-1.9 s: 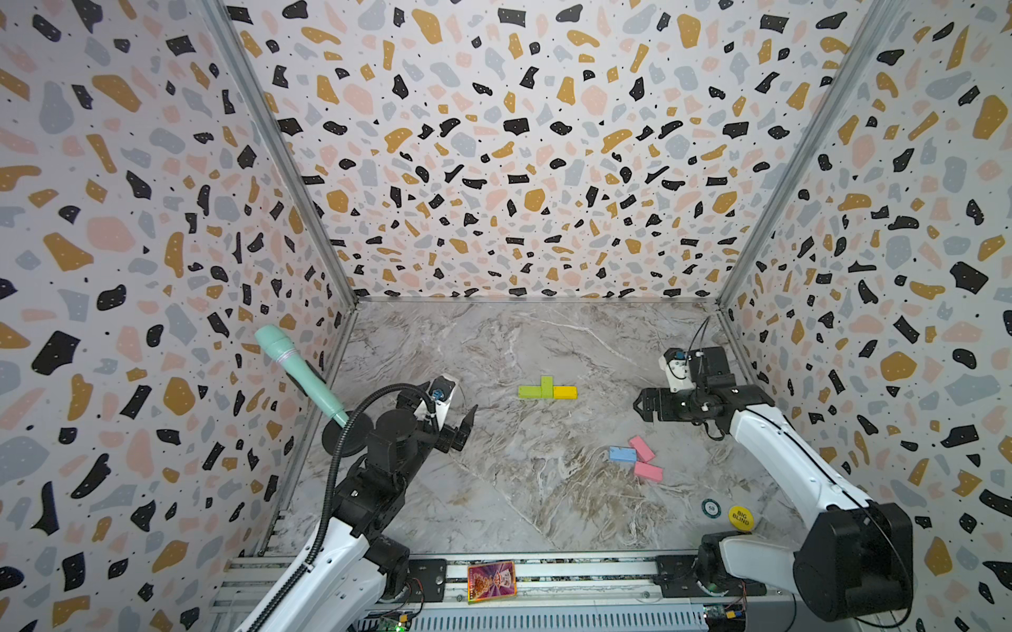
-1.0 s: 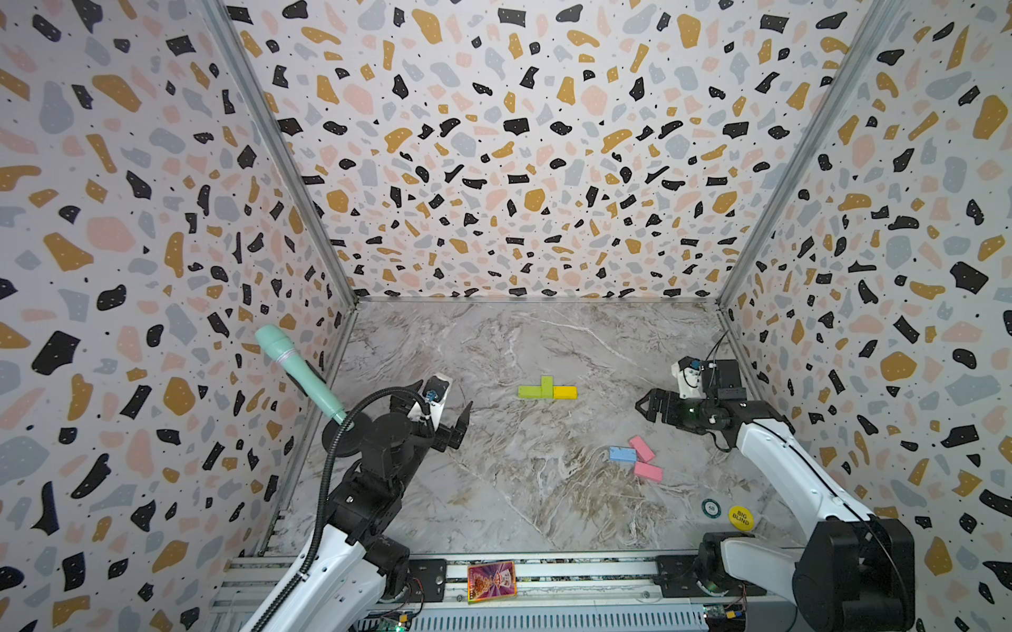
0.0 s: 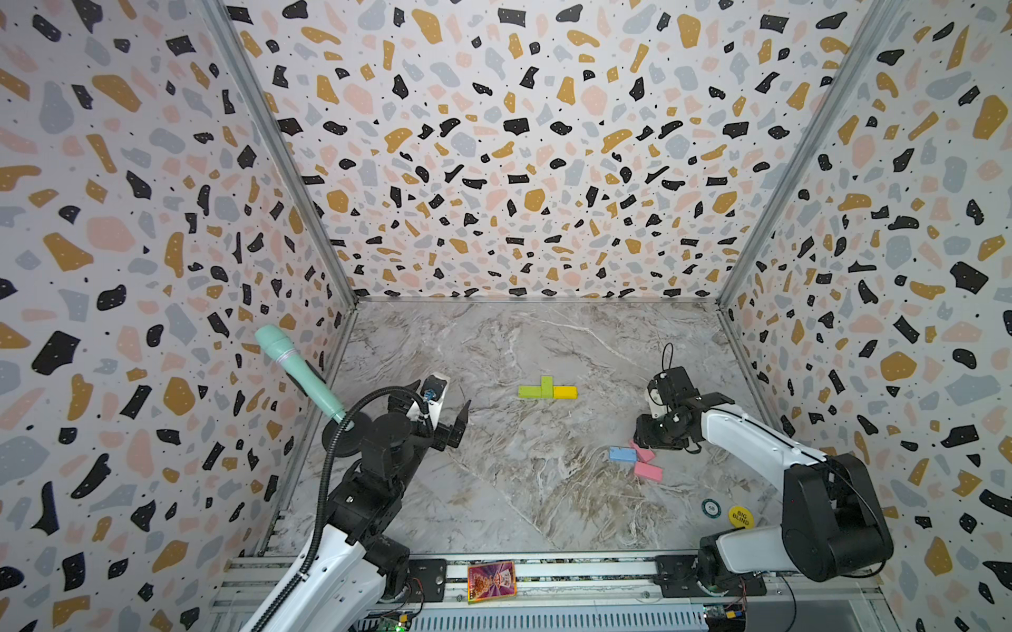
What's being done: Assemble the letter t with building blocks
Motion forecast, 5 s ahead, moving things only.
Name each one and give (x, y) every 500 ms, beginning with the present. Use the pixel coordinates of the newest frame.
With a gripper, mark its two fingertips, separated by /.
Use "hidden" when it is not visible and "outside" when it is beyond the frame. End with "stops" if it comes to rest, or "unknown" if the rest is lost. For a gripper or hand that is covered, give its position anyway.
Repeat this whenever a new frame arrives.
pink block: (640, 449) (642, 450) (647, 452) (646, 452) (642, 449) (636, 430) hidden (558, 415) (550, 414) stops
right gripper: (634, 441)/(653, 449) (629, 446)/(653, 450) (637, 450)/(653, 450) (637, 450)/(653, 450) (632, 444)/(649, 446) (623, 427)/(641, 428) (580, 408)/(597, 410) (547, 417)/(564, 417) (541, 414)/(558, 414) stops

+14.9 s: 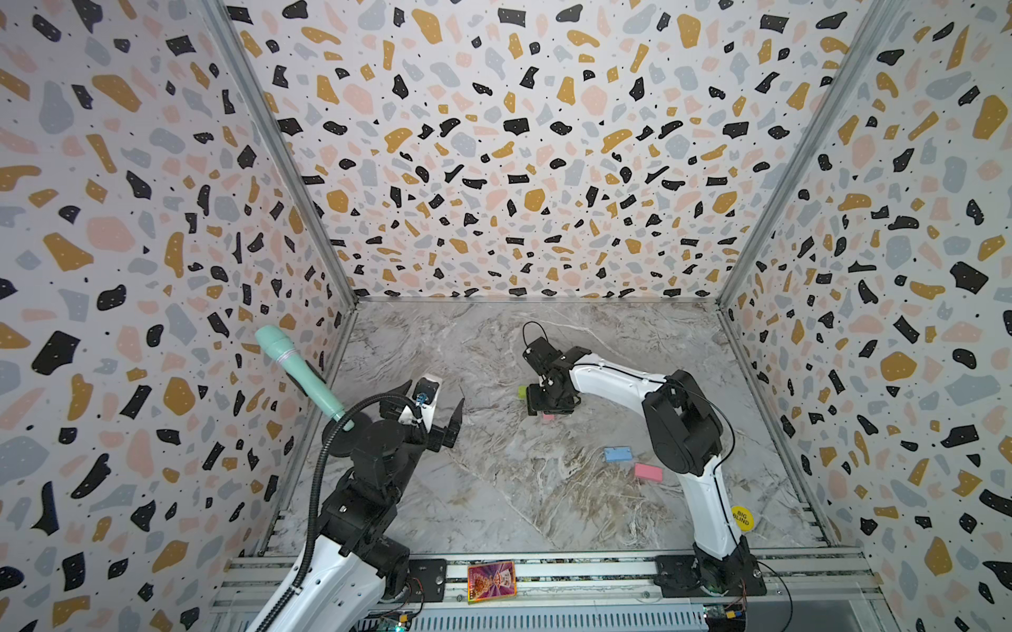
right gripper: (531, 414)/(566, 412) (533, 415)/(569, 413) (551, 422)/(590, 415) (595, 444)/(630, 433) (609, 450)/(641, 443) (614, 446)/(645, 445) (607, 450)/(640, 448) (601, 452)/(633, 448) (607, 453)/(628, 448) (604, 458)/(621, 453) (591, 457)/(609, 453)

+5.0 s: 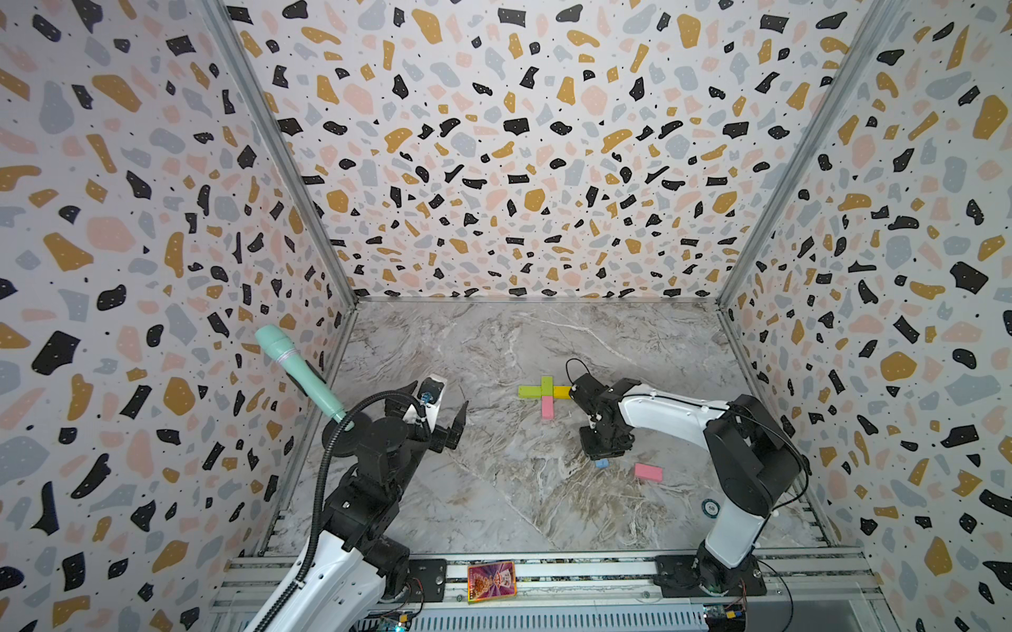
blue block: (601, 455) (568, 447) (549, 442) stops
right gripper: (591, 457)/(609, 453) (558, 447)/(577, 447) (539, 442)/(558, 442) (539, 440)/(557, 440) stops

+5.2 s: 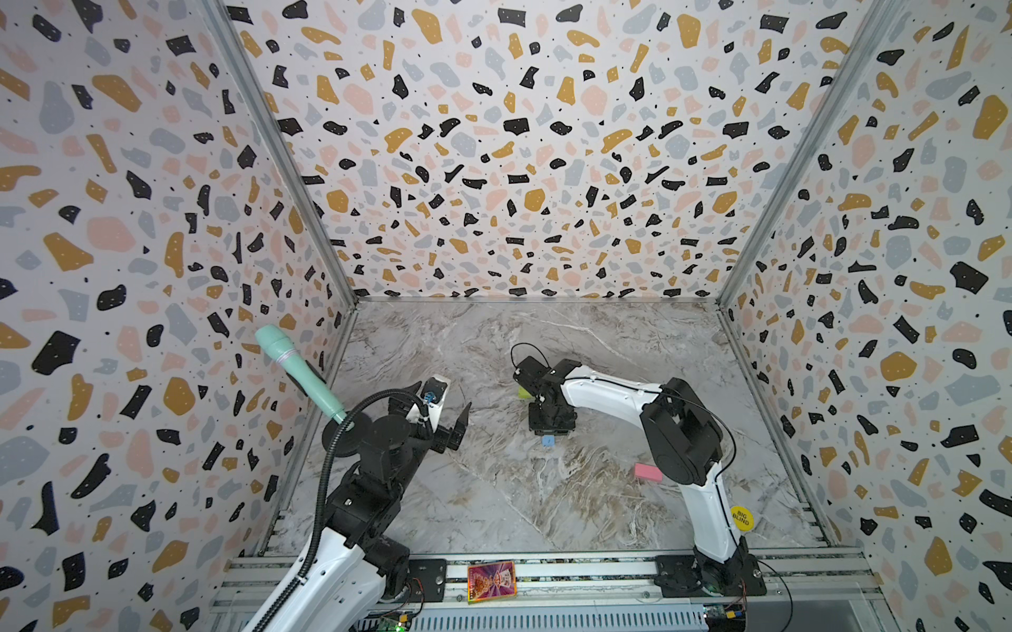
right gripper: (539, 433)/(557, 433) (539, 430)/(557, 430) (539, 430)/(557, 430) (532, 430)/(564, 428) (527, 427)/(571, 423) (577, 427)/(618, 419) (647, 444)/(683, 453) (644, 448)/(680, 474) (637, 454)/(668, 484) (634, 454)/(664, 489) (634, 457)/(663, 491)

